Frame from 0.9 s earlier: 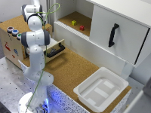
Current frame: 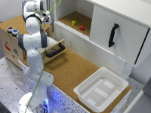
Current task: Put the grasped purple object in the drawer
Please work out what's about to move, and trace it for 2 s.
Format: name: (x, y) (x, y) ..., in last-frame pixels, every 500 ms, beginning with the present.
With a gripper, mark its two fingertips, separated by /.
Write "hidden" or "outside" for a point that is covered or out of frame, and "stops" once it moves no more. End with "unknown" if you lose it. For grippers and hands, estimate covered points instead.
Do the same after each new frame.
small purple object: hidden (45, 39) (47, 44) (46, 46) (46, 47)
gripper: (44, 28)/(41, 27) (48, 35)/(44, 35) (49, 40)/(46, 40) (47, 41)/(44, 42) (47, 40)/(43, 41)

